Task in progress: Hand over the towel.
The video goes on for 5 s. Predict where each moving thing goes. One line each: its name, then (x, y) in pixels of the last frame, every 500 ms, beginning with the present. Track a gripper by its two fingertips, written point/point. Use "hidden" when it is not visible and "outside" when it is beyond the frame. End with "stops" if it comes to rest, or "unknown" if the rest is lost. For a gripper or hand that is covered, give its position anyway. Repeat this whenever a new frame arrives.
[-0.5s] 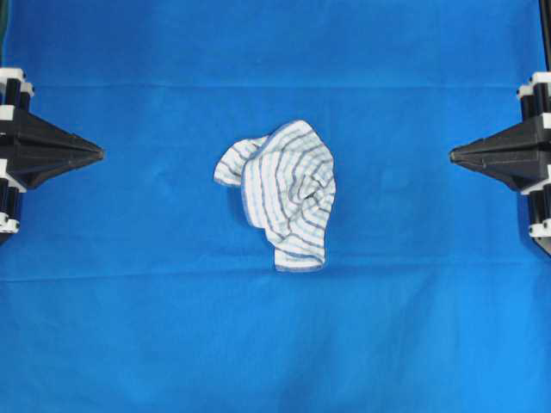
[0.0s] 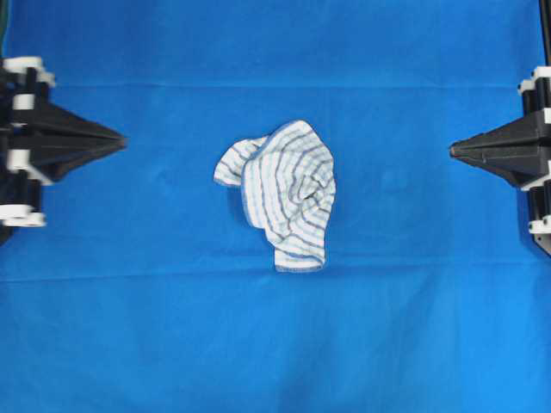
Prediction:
white towel with blue stripes: (283, 192) (283, 192) (283, 192) (285, 190) (297, 183) (284, 168) (262, 157) (257, 156) (244, 144) stops
robot's left gripper: (114, 135)/(113, 140) (246, 118)/(247, 190) (316, 166)/(322, 223) (312, 183)/(317, 223) (315, 179)/(316, 188) (287, 143)/(287, 155) (247, 123)/(247, 137) (249, 125)/(249, 138) (251, 126)/(251, 139) (250, 126)/(250, 140) (254, 129)/(254, 143)
robot's right gripper: (446, 174)/(445, 154) (436, 179)/(435, 158) (425, 184)/(423, 164) (421, 185)/(419, 166) (421, 185)/(419, 166) (422, 184)/(420, 164) (419, 183)/(417, 163) (357, 207)/(353, 143) (233, 208)/(236, 135) (197, 197)/(203, 127) (202, 178)/(204, 154)

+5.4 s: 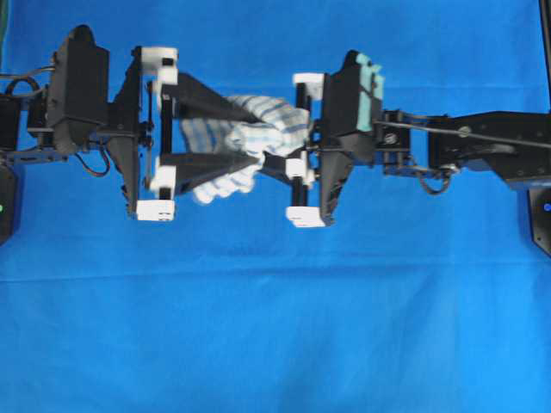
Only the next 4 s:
white towel with blue stripes: (242, 144) (304, 143) (296, 146) (287, 149) (282, 152) (278, 156) (256, 153) stops
robot's left gripper: (251, 107)/(252, 158) (167, 82)/(165, 168) (152, 84)/(149, 170) (152, 84)/(149, 170) (153, 82)/(151, 167) (153, 80)/(152, 165) (152, 77)/(152, 162) (153, 77)/(152, 162) (122, 78)/(121, 163)
robot's right gripper: (216, 177)/(218, 153) (290, 176)/(291, 152) (307, 170)/(308, 147) (275, 169)/(279, 152) (280, 187)/(283, 170) (278, 207)/(287, 156) (290, 179)/(298, 117) (337, 155)/(343, 80) (367, 154)/(372, 78)

